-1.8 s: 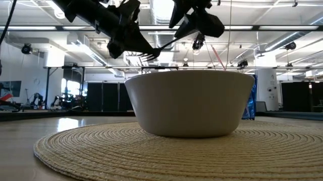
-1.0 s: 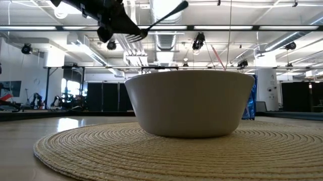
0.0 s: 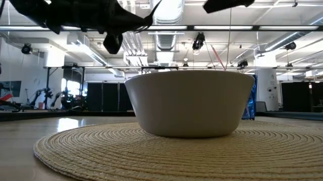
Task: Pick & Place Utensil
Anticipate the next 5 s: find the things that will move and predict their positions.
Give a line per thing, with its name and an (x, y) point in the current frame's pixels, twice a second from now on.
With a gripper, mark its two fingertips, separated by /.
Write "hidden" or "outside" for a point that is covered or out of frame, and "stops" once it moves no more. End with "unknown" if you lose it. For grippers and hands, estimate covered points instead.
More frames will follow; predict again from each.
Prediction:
plastic fork: (152, 13) (165, 14) (172, 15) (175, 15) (175, 17) (182, 21) (210, 14) (240, 14) (235, 26) (225, 44) (217, 64)
robot's left gripper: (145, 22)/(145, 22) (158, 18)/(158, 18) (168, 29)/(168, 29) (167, 28)/(167, 28) (167, 30)/(167, 29) (168, 41)/(167, 29) (166, 38)/(165, 25) (157, 23)/(155, 11) (155, 31)/(153, 19) (154, 35)/(151, 24) (154, 35)/(151, 25)
robot's right gripper: (206, 9)/(208, 12) outside outside outside outside outside outside outside (247, 0)/(247, 0) (234, 20)/(234, 20) (227, 48)/(227, 48)

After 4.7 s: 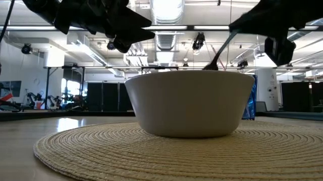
plastic fork: (220, 53) (215, 72) (211, 90) hidden hidden hidden (214, 96) hidden hidden hidden hidden
robot's left gripper: (154, 35)/(151, 25) (154, 35)/(151, 25) (154, 35)/(151, 25) (154, 35)/(151, 24) (154, 34)/(152, 24) (154, 34)/(151, 23) (154, 34)/(152, 24) (153, 32)/(151, 22) (132, 13)/(127, 3) (112, 16)/(108, 10) (95, 32)/(95, 32)
robot's right gripper: (229, 28)/(229, 28) (224, 52)/(224, 52) (224, 69)/(224, 69) (226, 73)/(227, 75) (228, 77)/(229, 80) (227, 73)/(229, 82) (228, 66)/(232, 79) (233, 51)/(236, 65) (230, 12)/(230, 27) (216, 1)/(217, 11) outside/(220, 3)

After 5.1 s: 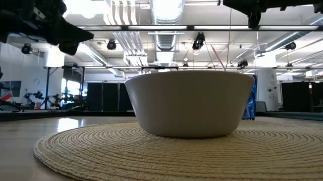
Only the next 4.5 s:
robot's left gripper: (92, 34)/(92, 34) (85, 38)/(85, 38) stops
robot's right gripper: (222, 0)/(222, 3) (233, 14)/(233, 14) (234, 32)/(234, 32) (245, 27)/(245, 27) (250, 39)/(250, 39) (252, 54)/(252, 54) stops

